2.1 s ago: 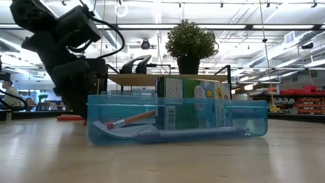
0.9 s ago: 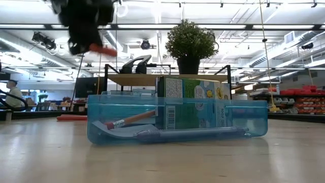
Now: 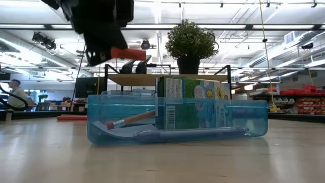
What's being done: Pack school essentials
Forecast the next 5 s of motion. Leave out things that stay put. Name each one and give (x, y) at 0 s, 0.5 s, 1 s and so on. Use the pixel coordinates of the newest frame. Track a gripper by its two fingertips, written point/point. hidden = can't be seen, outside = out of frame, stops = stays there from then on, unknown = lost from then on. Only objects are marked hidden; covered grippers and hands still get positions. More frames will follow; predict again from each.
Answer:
pink eraser: (128, 54) (117, 123) stops
robot's left gripper: (124, 57)/(124, 48) (124, 83)/(127, 67) (127, 76)/(138, 55) (169, 17)/(177, 3) (177, 2)/outside (177, 2)/outside (177, 0)/outside outside outside stops
robot's right gripper: outside outside (217, 25)/(216, 26) (203, 77)/(203, 77) (194, 88)/(194, 88) (198, 97)/(198, 97) (201, 100)/(201, 100) (210, 100)/(210, 100) (205, 101)/(205, 101) (198, 85)/(198, 85) (201, 100)/(201, 100)

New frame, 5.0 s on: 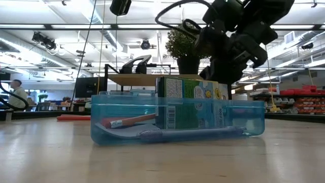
pink eraser: (119, 123) (123, 112) (125, 111) (114, 120) (114, 120) (115, 120) (118, 120) (121, 120) (121, 120) (126, 120) (137, 120)
translucent blue pencil case: (177, 119) (173, 101) (165, 96) (160, 118) (160, 118) (160, 118) (161, 119) (162, 120) (162, 120) (164, 120) (168, 119)
green and yellow crayon box: (191, 105) (192, 98) (190, 101) (183, 104) (183, 104) (183, 104) (187, 104) (190, 104) (190, 104) (191, 104) (196, 104)
wooden pencil: (151, 117) (150, 112) (150, 112) (142, 121) (142, 121) (142, 121) (144, 122) (145, 122) (145, 122) (149, 122) (158, 121)
lavender pen: (191, 134) (180, 115) (175, 115) (166, 127) (166, 127) (166, 127) (167, 128) (169, 130) (169, 130) (170, 129) (176, 128)
robot's left gripper: outside outside outside outside outside outside outside outside outside (187, 9)/(189, 2) (186, 95)/(187, 93)
robot's right gripper: (201, 100)/(201, 100) (209, 107)/(209, 107) (213, 102)/(213, 102) (197, 62)/(197, 63) (201, 83)/(200, 83) (200, 84)/(200, 84) (207, 93)/(207, 93) (207, 75)/(206, 75) (194, 74)/(194, 74) (200, 74)/(200, 74) (208, 70)/(207, 71)

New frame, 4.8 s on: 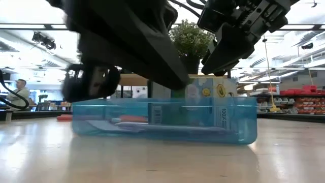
pink eraser: (134, 120) (142, 119) (148, 119) (153, 119) stops
translucent blue pencil case: (166, 119) (172, 119) (181, 119) (189, 118) stops
green and yellow crayon box: (193, 104) (199, 104) (205, 105) (210, 107) (209, 110) stops
wooden pencil: (155, 121) (164, 121) (169, 121) (175, 121) stops
lavender pen: (173, 129) (180, 128) (187, 127) (193, 127) stops
robot's left gripper: (178, 91)/(179, 89) (182, 64)/(183, 62) (135, 114)/(136, 114) (169, 111)/(170, 111) (165, 98)/(167, 97) (143, 33)/(144, 31) (117, 58)/(120, 55) (87, 87)/(85, 84) (67, 95)/(68, 94) (68, 96)/(69, 95) (72, 97)/(72, 95)
robot's right gripper: (204, 72)/(204, 72) (206, 71)/(206, 72) (203, 88)/(203, 88) (219, 75)/(219, 75) (216, 47)/(215, 47) (234, 5)/(234, 5) (232, 2)/(231, 7) (222, 16)/(222, 20) (218, 26)/(219, 29) stops

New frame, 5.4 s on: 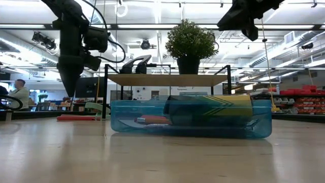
red-handled scissors: (86, 118) (86, 118) (86, 118) (86, 118) (86, 118) (84, 118) (85, 119) (74, 121) (80, 125) stops
robot's left gripper: (71, 97)/(72, 96) (66, 102)/(66, 102) (74, 101)/(81, 101) (70, 112)/(74, 115) (74, 114)/(76, 116) (72, 117)/(73, 119) (77, 119)/(78, 118) (75, 120)/(73, 118) (98, 107)/(99, 101) (100, 87)/(108, 82) (82, 88)/(98, 84)
robot's right gripper: (217, 26)/(218, 30) (218, 25)/(219, 29) (219, 26)/(219, 30) (220, 26)/(221, 29) (221, 26)/(221, 29) (221, 26)/(222, 30) (221, 26)/(222, 30) (221, 26)/(222, 30) (222, 26)/(222, 30) stops

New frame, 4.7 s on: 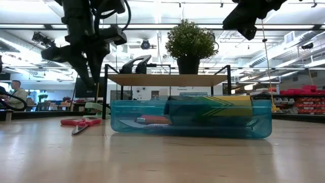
red-handled scissors: (80, 125) (80, 125) (80, 125) (80, 125) (80, 125) (80, 125) (80, 125) (81, 125) (78, 125) (79, 121) (90, 105)
robot's left gripper: (88, 85)/(96, 83) (75, 93)/(96, 90) (81, 96)/(106, 92) (80, 100)/(104, 97) (67, 109)/(93, 108) (72, 113)/(98, 112) (67, 121)/(93, 121) (70, 126)/(93, 127) (78, 127)/(88, 127) (79, 124)/(88, 124) (94, 109)/(103, 108)
robot's right gripper: (223, 24)/(223, 28) (226, 27)/(225, 30) (237, 35)/(236, 38) (235, 36)/(234, 39) (235, 36)/(234, 39) (235, 37)/(234, 40) (235, 37)/(234, 40) stops

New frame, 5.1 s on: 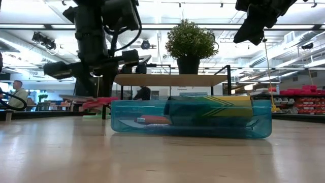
red-handled scissors: (92, 102) (119, 91) (145, 80) (167, 69) (172, 63) (178, 57) (182, 67) (185, 81) (203, 94) (202, 99) hidden
robot's left gripper: (98, 106)/(107, 104) (146, 87)/(153, 82) (159, 79)/(164, 74) (179, 57)/(182, 51) (187, 43)/(189, 37) (197, 44)/(200, 38) (197, 53)/(201, 47) (200, 63)/(204, 55) (198, 65)/(206, 54) stops
robot's right gripper: (235, 39)/(234, 42) (234, 41)/(234, 43) (245, 37)/(244, 40) (243, 19)/(243, 22) (246, 22)/(247, 25) (250, 26)/(250, 28) stops

